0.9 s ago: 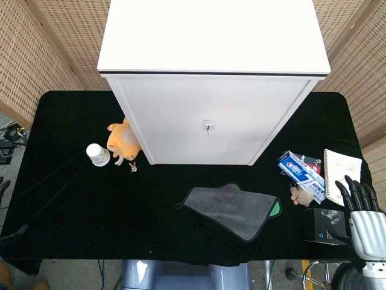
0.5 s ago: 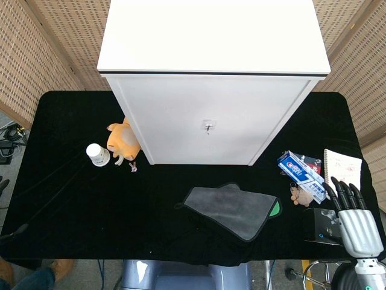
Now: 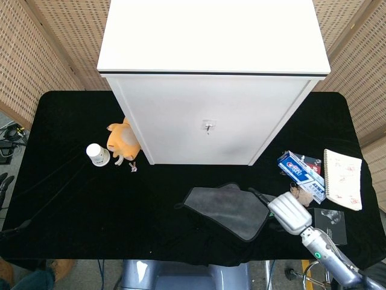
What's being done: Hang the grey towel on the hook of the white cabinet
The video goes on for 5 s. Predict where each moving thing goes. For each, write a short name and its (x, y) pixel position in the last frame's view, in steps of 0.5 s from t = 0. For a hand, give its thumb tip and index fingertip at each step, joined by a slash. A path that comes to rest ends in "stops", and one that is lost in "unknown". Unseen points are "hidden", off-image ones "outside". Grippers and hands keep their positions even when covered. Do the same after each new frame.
grey towel: (232, 210) (232, 210) (232, 210) (234, 210) (236, 209) (234, 194) (236, 177) (241, 165) (244, 158) (243, 159) (240, 162)
right robot hand: (270, 225)/(249, 188) (237, 224)/(210, 193) (227, 218)/(203, 189) (225, 215)/(206, 191) (223, 209)/(211, 193) (231, 196)/(224, 181) (245, 180)/(237, 164) (251, 167)/(245, 151) (254, 161)/(248, 143) (252, 160)/(247, 143) (248, 163)/(243, 145)

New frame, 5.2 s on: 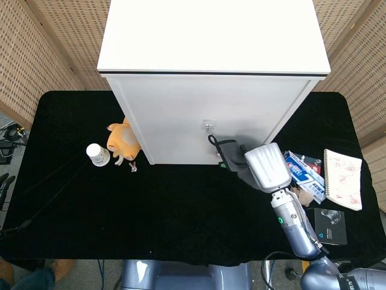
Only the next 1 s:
grey towel: (240, 164) (214, 166) (214, 166)
right robot hand: (247, 164)/(242, 147) (261, 175)/(253, 147) (323, 176)/(318, 159)

